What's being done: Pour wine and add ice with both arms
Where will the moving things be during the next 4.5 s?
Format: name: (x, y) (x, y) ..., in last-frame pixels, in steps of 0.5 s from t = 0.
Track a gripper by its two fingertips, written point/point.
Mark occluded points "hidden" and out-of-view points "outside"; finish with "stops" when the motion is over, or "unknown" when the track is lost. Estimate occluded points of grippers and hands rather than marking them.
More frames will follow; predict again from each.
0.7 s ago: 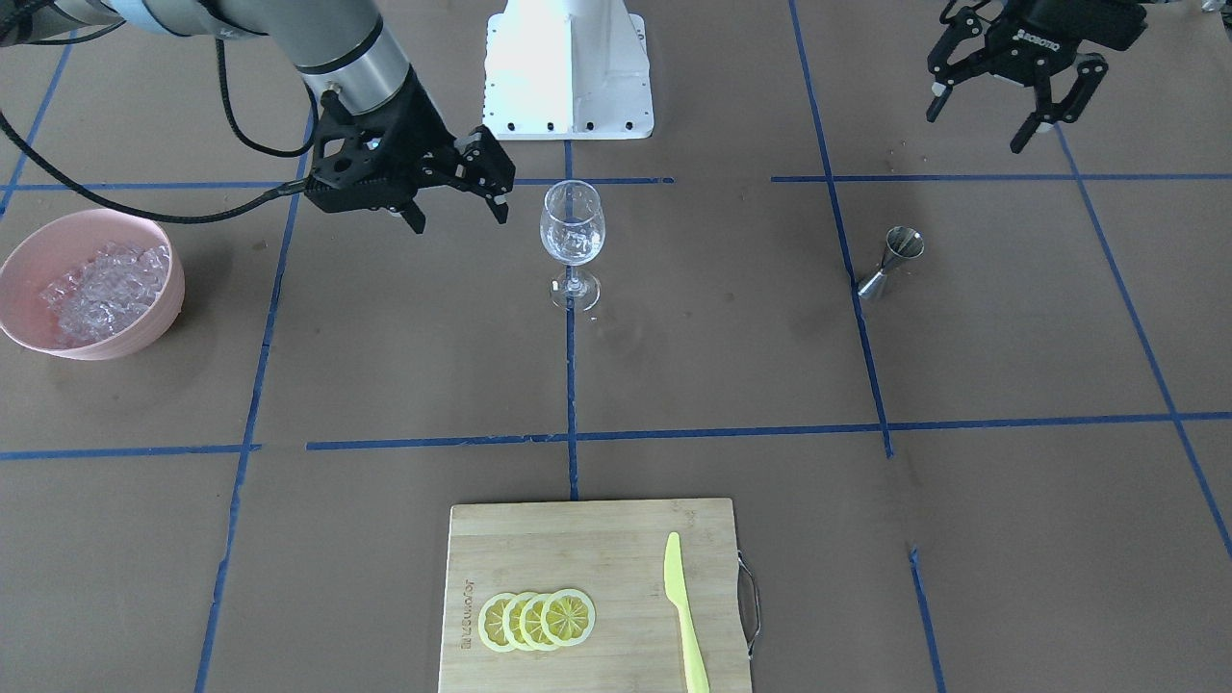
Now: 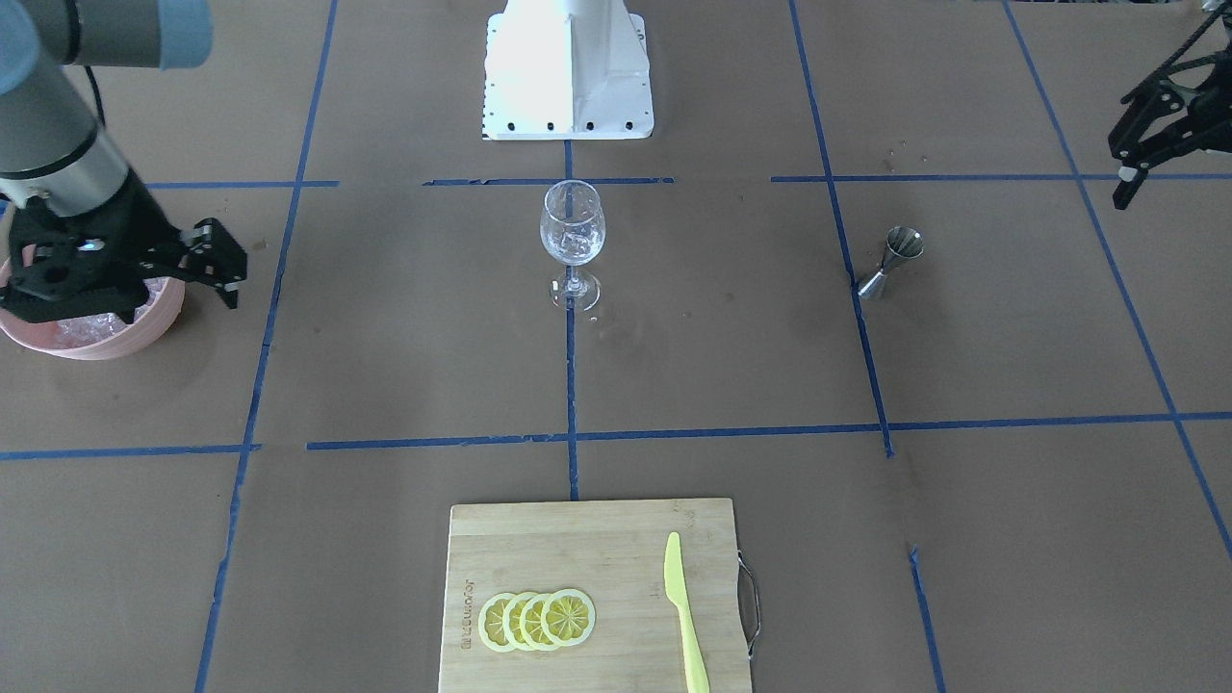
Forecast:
robot's left gripper: outside/(1127, 209) outside/(1211, 267) outside outside outside outside stops
robot's right gripper: (228, 301)/(135, 315) outside outside outside outside outside outside stops

